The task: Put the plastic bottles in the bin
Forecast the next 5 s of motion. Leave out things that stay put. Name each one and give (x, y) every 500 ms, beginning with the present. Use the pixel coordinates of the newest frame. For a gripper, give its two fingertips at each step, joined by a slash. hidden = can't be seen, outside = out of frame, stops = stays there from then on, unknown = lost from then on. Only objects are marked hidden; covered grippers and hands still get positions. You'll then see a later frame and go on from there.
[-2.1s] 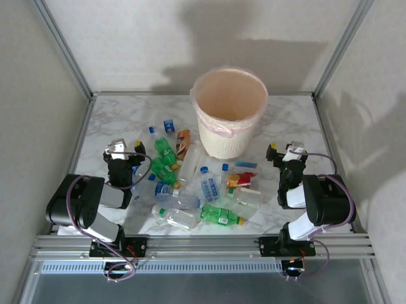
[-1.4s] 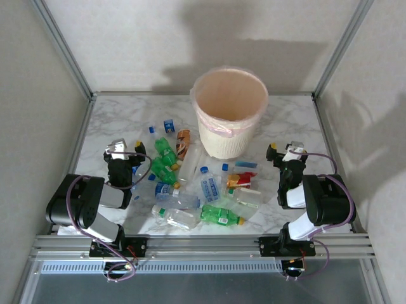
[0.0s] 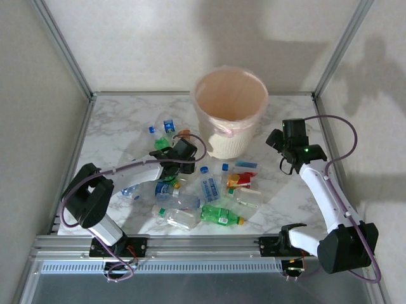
clear unlabeled bottle: (190, 163) (190, 164) (189, 165) (189, 166) (192, 150) (198, 111) (204, 71) (225, 75) hidden hidden hidden
robot's left gripper: (174, 161)/(189, 163) (180, 161)/(195, 163) (182, 164)/(198, 167) (184, 166)/(196, 168) (184, 165)/(195, 167) (167, 137)/(179, 136) (190, 69)/(202, 66) (225, 92)/(236, 90) (218, 95)/(237, 93) (168, 84)/(187, 79) (137, 132)/(151, 123)
robot's right gripper: (275, 139)/(293, 151) (274, 141)/(291, 152) (273, 140)/(292, 152) (273, 140)/(291, 152) (273, 139)/(291, 151) (274, 135)/(293, 147) (276, 133)/(294, 145) (276, 145)/(294, 158) (274, 146)/(292, 158) (259, 154)/(279, 165) (207, 203)/(229, 197)

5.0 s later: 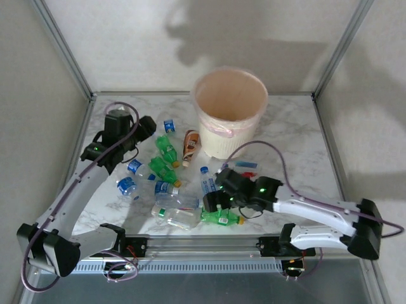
clear bottle with green neck band: (176, 217) (176, 217) (176, 217) (176, 217) (175, 214) (170, 201) (199, 118) (229, 84) (231, 101) hidden hidden
robot's left gripper: (137, 131)/(150, 122) (134, 146)/(145, 136) (133, 152)/(143, 142) (134, 158)/(144, 148) (133, 158)/(143, 148) (132, 151)/(142, 141) (138, 141)/(149, 131) (139, 138)/(151, 129) (140, 139)/(153, 129) (144, 127)/(162, 121) (147, 129)/(159, 118)
robot's right gripper: (208, 202)/(229, 196) (177, 213)/(193, 199) (176, 228)/(190, 212) (177, 226)/(187, 212) (179, 221)/(187, 210) (174, 210)/(183, 199) (186, 134)/(201, 130) (229, 85)/(242, 88) (225, 88)/(246, 94) (226, 105)/(248, 111) (225, 119)/(247, 126)

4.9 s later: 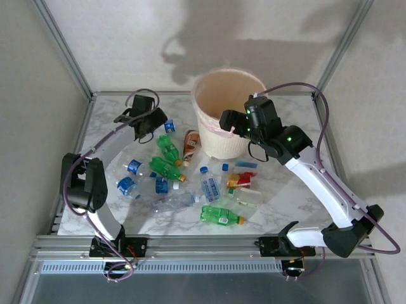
blue-label bottle with blue cap: (167, 127) (167, 127) (167, 127) (166, 127) (162, 128) (160, 130) (159, 125) (157, 98) (183, 72) (223, 80) (224, 97)
robot's left gripper: (147, 128)/(161, 118) (155, 120)/(164, 105) (167, 123)/(175, 109) (170, 126)/(177, 111) (160, 133)/(169, 119) (153, 134)/(161, 123) (153, 132)/(159, 124) (143, 98)/(150, 88) (177, 48)/(186, 38) (218, 75)/(230, 70) (215, 79)/(234, 74)
robot's right gripper: (225, 118)/(247, 124) (224, 120)/(245, 126) (225, 121)/(247, 127) (229, 121)/(250, 128) (231, 124)/(254, 132) (232, 125)/(254, 133) (235, 125)/(257, 133) (240, 123)/(262, 132) (245, 123)/(267, 132) (250, 123)/(271, 133) (250, 124)/(271, 135)

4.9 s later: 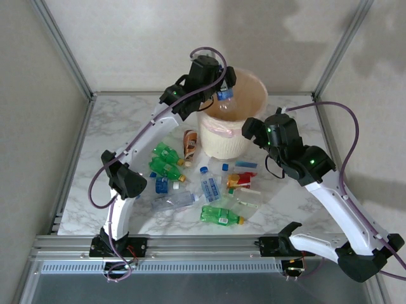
blue-label bottle with blue cap: (225, 90) (220, 118) (218, 118) (218, 118) (218, 118) (218, 118) (218, 118) (218, 118) (218, 118) (218, 118) hidden
water bottle with large blue lettering: (210, 186) (210, 186) (210, 186) (210, 186) (210, 186) (210, 186) (208, 186) (206, 186) (193, 175) (188, 149) (212, 105)
robot's left gripper: (214, 78)/(231, 73) (213, 81)/(233, 77) (144, 87)/(166, 77) (144, 112)/(161, 102) (146, 121)/(162, 111) (146, 125)/(162, 115) (146, 129)/(162, 119) (147, 129)/(163, 119) (144, 125)/(160, 114) stops
robot's right gripper: (250, 124)/(272, 134) (250, 127)/(272, 137) (232, 160)/(254, 164) (206, 189)/(225, 185) (200, 183)/(217, 179) (200, 186)/(216, 182) (201, 186)/(214, 183) (201, 184)/(212, 181) (190, 171)/(202, 169) (181, 146)/(194, 144) (212, 97)/(226, 98)

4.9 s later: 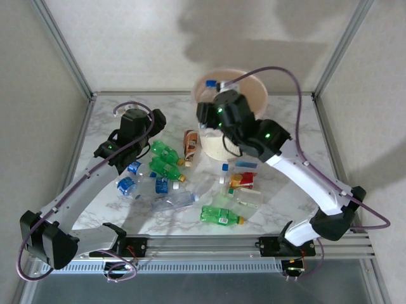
water bottle with large blue lettering: (209, 109) (224, 90) (228, 93) (227, 117) (239, 122) stops
wide clear bottle with blue label: (125, 184) (125, 184) (125, 184) (125, 184) (125, 184) (125, 184) (125, 184) (125, 183) (129, 153) (155, 113) (171, 106)
robot's left gripper: (142, 125)/(158, 114) (143, 126)/(159, 115) (143, 128)/(159, 118) (144, 130)/(159, 119) (125, 149)/(140, 136) (111, 180)/(121, 165) (114, 189)/(125, 175) (116, 191)/(124, 179) (113, 161)/(121, 149) (158, 109)/(166, 99) (172, 105)/(179, 96)
robot's right gripper: (202, 106)/(216, 107) (235, 75)/(248, 79) (223, 81)/(236, 83) (217, 85)/(236, 89) (197, 102)/(217, 99) (186, 143)/(204, 139) (186, 145)/(204, 142) (185, 146)/(203, 143) (175, 152)/(193, 147) (164, 141)/(183, 136) (174, 133)/(186, 132)

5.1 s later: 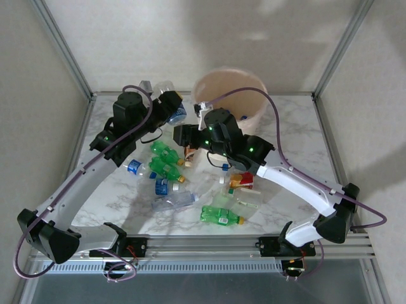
wide clear bottle with blue label: (173, 106) (182, 108) (197, 102) (244, 75) (242, 82) hidden hidden hidden hidden hidden hidden
blue-label bottle with blue cap: (136, 168) (136, 168) (136, 168) (136, 168) (136, 168) (136, 168) (136, 168) (136, 168) (136, 168) (136, 168) (136, 151)
robot's left gripper: (174, 105)/(181, 97) (183, 108)/(191, 99) (174, 95)/(188, 82) (159, 100)/(174, 88) (159, 117)/(176, 105) (154, 120)/(170, 108) (124, 143)/(138, 128) (116, 168)/(128, 153) (122, 171)/(133, 157) (125, 170)/(134, 160) (127, 161)/(135, 150)
robot's right gripper: (175, 131)/(187, 130) (180, 130)/(187, 129) (188, 125)/(195, 125) (235, 94)/(243, 96) (237, 98)/(245, 100) (236, 97)/(254, 101) (216, 105)/(234, 106) (189, 125)/(210, 122) (188, 130)/(213, 130) (190, 128)/(214, 129) (181, 134)/(201, 132)

